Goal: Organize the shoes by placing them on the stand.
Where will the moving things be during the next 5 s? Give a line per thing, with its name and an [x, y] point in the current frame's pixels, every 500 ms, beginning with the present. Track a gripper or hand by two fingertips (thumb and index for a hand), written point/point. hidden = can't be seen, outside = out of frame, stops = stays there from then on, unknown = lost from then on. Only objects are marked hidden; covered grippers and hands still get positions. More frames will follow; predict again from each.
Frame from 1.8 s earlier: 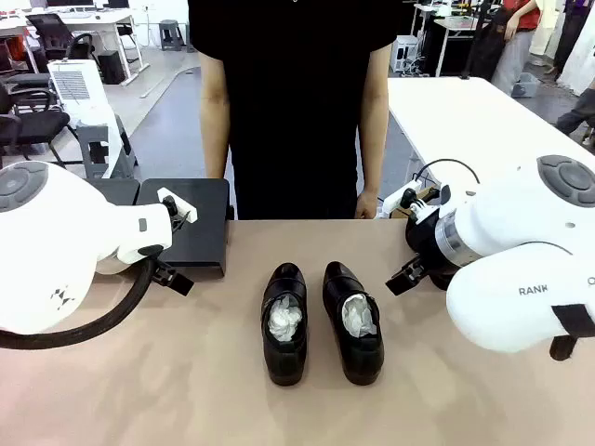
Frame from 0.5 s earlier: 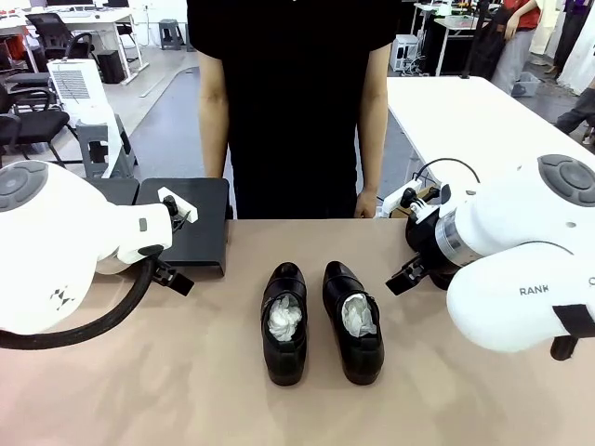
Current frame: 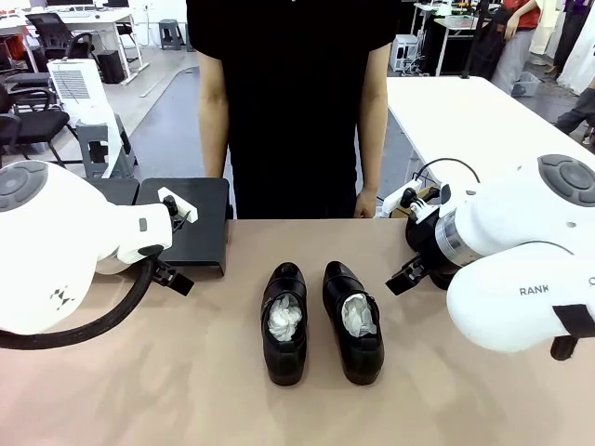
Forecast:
black leather shoe: [284, 323] [284, 323] [284, 323] [284, 323] [284, 323] [284, 323] [286, 259] [299, 172] [301, 134] [293, 119] [287, 107]
wooden shoe brush: [223, 208] [223, 208] [223, 208] [223, 208] [223, 208] hidden hidden [235, 206] [241, 175] [252, 123] [262, 79]
hand on the left: [224, 208]/[216, 218] [224, 208]/[215, 218] [223, 208]/[215, 218] [223, 208]/[215, 218] [222, 207]/[214, 217] [219, 202]/[211, 213] [218, 203]/[210, 214] [228, 201]/[221, 214] [241, 162]/[235, 175] [251, 100]/[246, 113] [263, 50]/[260, 61]
hand on the right: [355, 219]/[364, 232] [354, 218]/[364, 230] [353, 216]/[364, 228] [343, 205]/[354, 224] [297, 191]/[314, 235] [269, 285]/[314, 319] [271, 223]/[313, 266] [288, 127]/[322, 188] [300, 86]/[320, 155] [303, 73]/[309, 143] [307, 66]/[295, 130]
robot's left gripper: [189, 289]/[156, 267] [189, 289]/[156, 267] [146, 244]/[104, 223] [113, 211]/[62, 205] [39, 201]/outside outside stops
robot's right gripper: [421, 260]/[390, 285] [422, 259]/[391, 284] [432, 245]/[400, 262] [527, 230]/[502, 228] [577, 229]/[555, 217] outside/[582, 218] outside/[583, 218] outside/[579, 216] [544, 197]/[516, 197] [493, 205]/[459, 213] [501, 210]/[466, 219]

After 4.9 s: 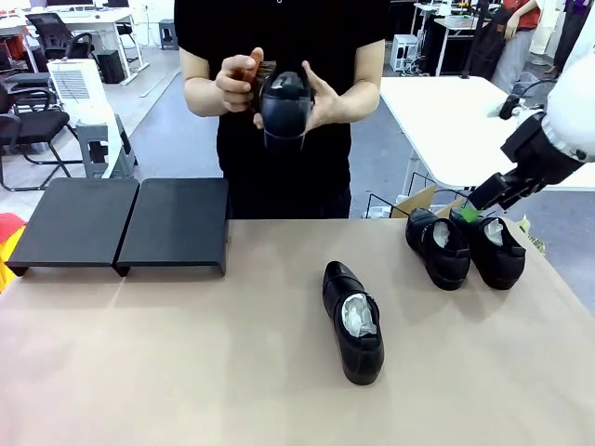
black leather shoe: [285, 107] [291, 106] [291, 106] [281, 105] [271, 104] [271, 97] [285, 86] [292, 94] [297, 99] [302, 101] [305, 101]
black leather shoe: [438, 248] [438, 248] [438, 248] [438, 248] [438, 248] [438, 248] [438, 248] [440, 246] [459, 235] [471, 235] [472, 245]
wooden shoe brush: [260, 81] [271, 72] [278, 69] [281, 76] [284, 82] [272, 74] [248, 58] [266, 66] [284, 59] [282, 78] [269, 113]
hand on the left: [259, 51]/[255, 63] [277, 47]/[280, 53] [290, 48]/[297, 53] [296, 57]/[301, 69] [301, 65]/[306, 84] [285, 55]/[290, 77] [248, 28]/[253, 53] [272, 38]/[268, 48] [298, 41]/[306, 43] [298, 67]/[311, 73] [282, 103]/[288, 115]
hand on the right: [305, 62]/[299, 134] [315, 83]/[278, 117] [319, 96]/[269, 110] [315, 96]/[276, 119] [311, 96]/[283, 128] [307, 96]/[277, 119] [305, 96]/[259, 97] [313, 101]/[263, 100] [323, 101]/[265, 101] [328, 100]/[269, 104] [332, 100]/[272, 105]
robot's right gripper: [502, 208]/[467, 216] [488, 218]/[451, 227] [476, 228]/[437, 232] [469, 234]/[440, 237] [476, 244]/[448, 246] [472, 251]/[448, 252] [461, 253]/[456, 253] [460, 253]/[458, 253] [486, 230]/[484, 230] [492, 237]/[490, 237] [493, 244]/[491, 244]

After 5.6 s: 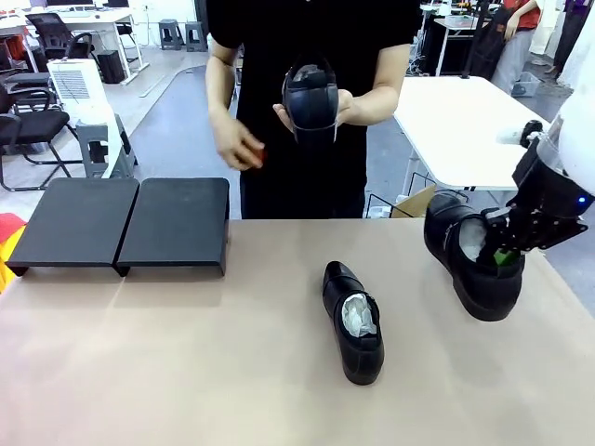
black leather shoe: [310, 101] [311, 104] [297, 130] [284, 224] [285, 280] [286, 325] stops
black leather shoe: [473, 256] [480, 263] [474, 254] [470, 257] [465, 261] [461, 264] [461, 265] [459, 264] [438, 266] [363, 284] [342, 297]
wooden shoe brush: [253, 154] [236, 184] [222, 198] hidden hidden [215, 186] hidden [232, 203] [240, 198] [230, 205] hidden
hand on the left: [263, 147]/[260, 165] [238, 188]/[235, 199] [218, 192]/[208, 205] [207, 190]/[199, 203] [211, 185]/[204, 199] [214, 184]/[207, 198] [215, 194]/[207, 207] [230, 198]/[232, 213] [241, 205]/[235, 213] [227, 202]/[220, 214] [212, 204]/[203, 216]
hand on the right: [337, 99]/[275, 106] [337, 100]/[273, 111] [325, 111]/[259, 137] [283, 176]/[309, 226] [282, 240]/[309, 286] [283, 277]/[308, 314] [306, 216]/[319, 232] [374, 213]/[381, 218] [368, 216]/[377, 228] [364, 217]/[373, 229] [357, 217]/[365, 230]
robot's right gripper: [506, 261]/[503, 261] [511, 268]/[508, 268] [506, 262]/[504, 262] [504, 266]/[501, 265] [495, 271]/[492, 270] [494, 273]/[491, 272] [494, 273]/[491, 273] [492, 271]/[490, 271] [466, 276]/[463, 275] [384, 294]/[381, 294] [384, 303]/[381, 303]

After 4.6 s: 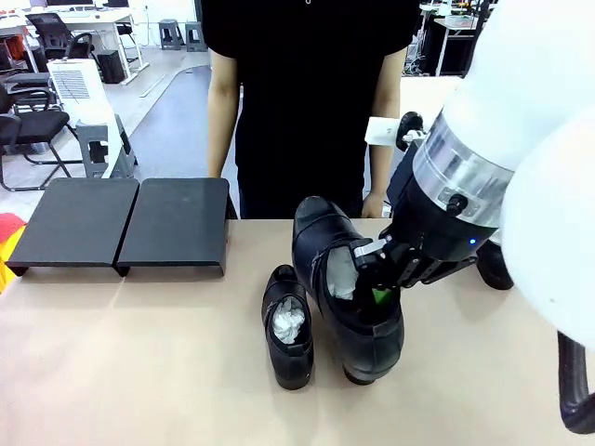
black leather shoe: [353, 322] hidden hidden [353, 322] [353, 322] [353, 322] [353, 322] [353, 322] [356, 305] [376, 207] [376, 118]
black leather shoe: [348, 287] [341, 299] [221, 339] hidden [179, 390] [170, 374] [177, 370] stops
hand on the left: [224, 202]/[218, 215] [209, 204]/[200, 216] outside outside outside [207, 206]/[198, 218] [208, 206]/[199, 218] [209, 206]/[200, 218] outside outside outside
hand on the right: [363, 217]/[372, 230] [355, 217]/[363, 230] outside [366, 162]/[391, 206] [354, 202]/[383, 263] [347, 249]/[377, 299] [342, 267]/[378, 313] [338, 278]/[378, 321] [343, 272]/[384, 305] [362, 164]/[407, 213] [356, 79]/[403, 123]
robot's right gripper: [385, 295]/[382, 295] [369, 311]/[366, 311] [259, 344]/[256, 344] [212, 371]/[209, 371] [202, 387]/[199, 387] [187, 384]/[185, 384] [200, 382]/[196, 382] [209, 373]/[178, 371] [221, 355]/[163, 348] [238, 349]/[175, 344] [313, 305]/[249, 295]

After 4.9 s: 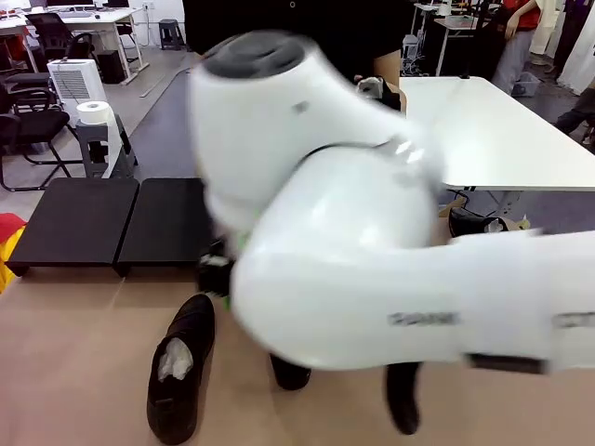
black leather shoe: [376, 118] hidden hidden hidden [303, 113] [307, 113] [309, 113] [303, 113] [292, 110] [285, 95] [301, 80]
black leather shoe: [180, 368] [180, 368] [180, 368] [180, 368] [180, 368] [180, 368] [180, 368] [180, 368] [180, 368] [179, 367] [172, 344]
wooden shoe brush: hidden hidden [234, 188] [245, 136] [269, 92] [283, 81] [295, 71] [298, 67] [296, 72] [290, 80] [276, 59]
hand on the left: outside outside [239, 188]/[233, 199] [248, 125]/[241, 141] [269, 67]/[263, 89] [286, 56]/[277, 78] [304, 48]/[294, 69] [321, 50]/[315, 67] [319, 54]/[317, 75] [307, 62]/[304, 91] [278, 31]/[293, 51]
hand on the right: [356, 79]/[403, 123] outside outside outside outside outside [335, 108]/[286, 120] [332, 108]/[287, 125] outside [319, 106]/[288, 138] [326, 96]/[283, 113]
robot's left gripper: outside outside outside [20, 206]/outside [95, 250]/[35, 269] [133, 309]/[74, 322] [160, 362]/[103, 369] [169, 372]/[115, 377] [164, 387]/[131, 388] [160, 386]/[155, 386] [155, 362]/[152, 362]
robot's right gripper: [287, 315]/[224, 305] [375, 298]/[311, 289] [356, 300]/[292, 291] stops

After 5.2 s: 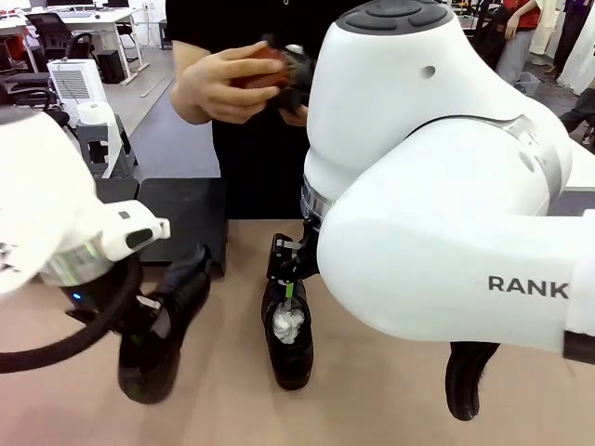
black leather shoe: [299, 81] [319, 100] [324, 103] hidden hidden hidden hidden hidden hidden [351, 292] [343, 319]
black leather shoe: [164, 324] [104, 256] [76, 215] [91, 188] [113, 187] [126, 187] [133, 191] [140, 199] [148, 208] stops
wooden shoe brush: [268, 71] [290, 85] [303, 58] hidden [235, 189] [238, 194] [227, 204] hidden hidden hidden hidden
hand on the left: [266, 44]/[283, 65] [288, 60]/[286, 69] [328, 31]/[319, 49] [319, 72]/[323, 89] [239, 185]/[235, 199] [239, 190]/[236, 202] [223, 199]/[216, 212] [217, 202]/[209, 214] [214, 203]/[205, 215] [213, 201]/[205, 213] [214, 195]/[205, 208]
hand on the right: [324, 97]/[281, 111] outside [349, 102]/[298, 113] outside outside outside outside outside outside outside [335, 282]/[370, 331]
robot's left gripper: [138, 338]/[135, 337] [82, 280]/[79, 280] [51, 238]/[48, 237] [70, 209]/[67, 208] [95, 208]/[93, 208] [115, 211]/[113, 212] [120, 212]/[118, 213] [132, 214]/[118, 215] [133, 206]/[98, 207] [135, 204]/[93, 205] [135, 204]/[93, 205]
robot's right gripper: [357, 298]/[293, 290] [356, 298]/[293, 290] [356, 298]/[293, 290] [356, 298]/[293, 290] [356, 298]/[293, 290] [356, 298]/[293, 290] [356, 298]/[293, 290] [356, 298]/[293, 290] [356, 298]/[293, 290] [360, 293]/[294, 285] [391, 309]/[310, 299]

